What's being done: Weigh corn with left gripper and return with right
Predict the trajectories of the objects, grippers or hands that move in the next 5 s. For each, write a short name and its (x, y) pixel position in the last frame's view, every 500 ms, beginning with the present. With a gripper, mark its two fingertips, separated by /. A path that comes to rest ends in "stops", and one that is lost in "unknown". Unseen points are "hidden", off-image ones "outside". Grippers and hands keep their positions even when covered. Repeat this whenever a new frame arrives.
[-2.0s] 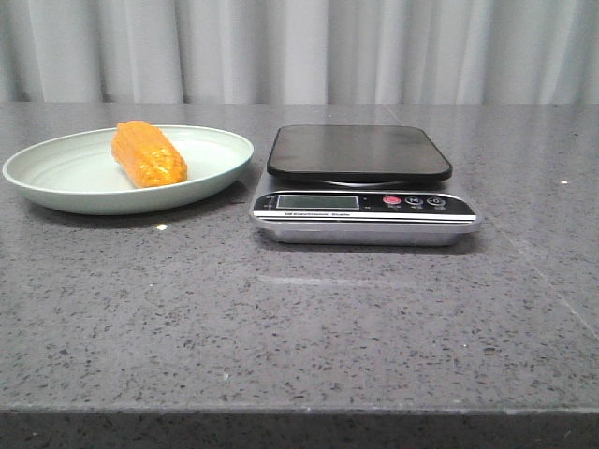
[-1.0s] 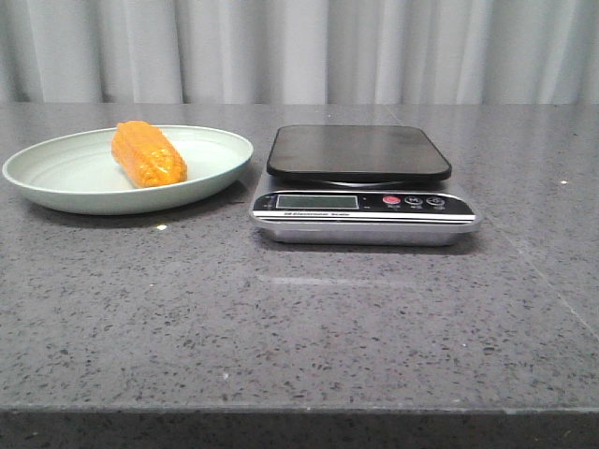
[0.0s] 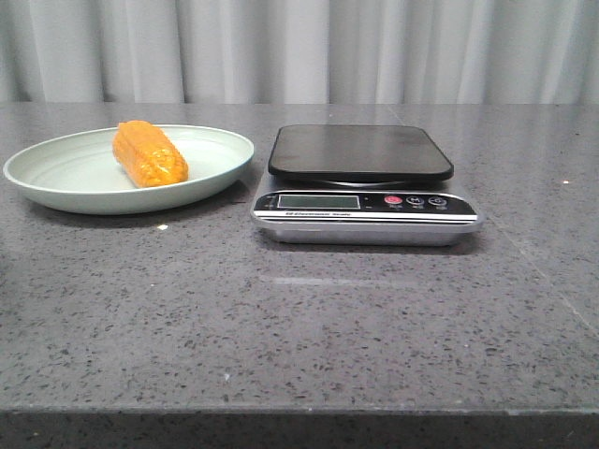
orange corn cob: (149, 154) (149, 154) (149, 154) (139, 153) (137, 149) (258, 113) (345, 116) (359, 125) stops
left gripper: outside outside (94, 129)/(194, 123) (91, 173)/(183, 168) (107, 160)/(172, 156) (229, 123)/(292, 119) (309, 124)/(385, 120) (313, 130)/(411, 123) outside outside outside

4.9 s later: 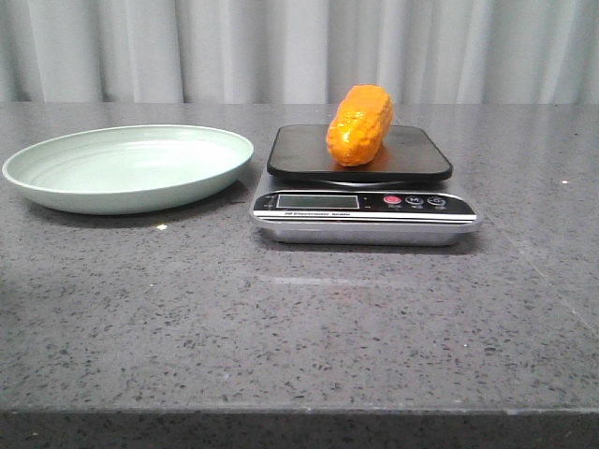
orange corn cob: (359, 125) (359, 125) (359, 125) (359, 125) (359, 125) (359, 125) (359, 125) (358, 125) (346, 121) (181, 121) (142, 148)
right gripper: outside outside outside outside outside outside (330, 96)/(397, 102) (331, 115)/(397, 118) (318, 114)/(380, 116) (152, 107)/(217, 114) (109, 115)/(188, 124)

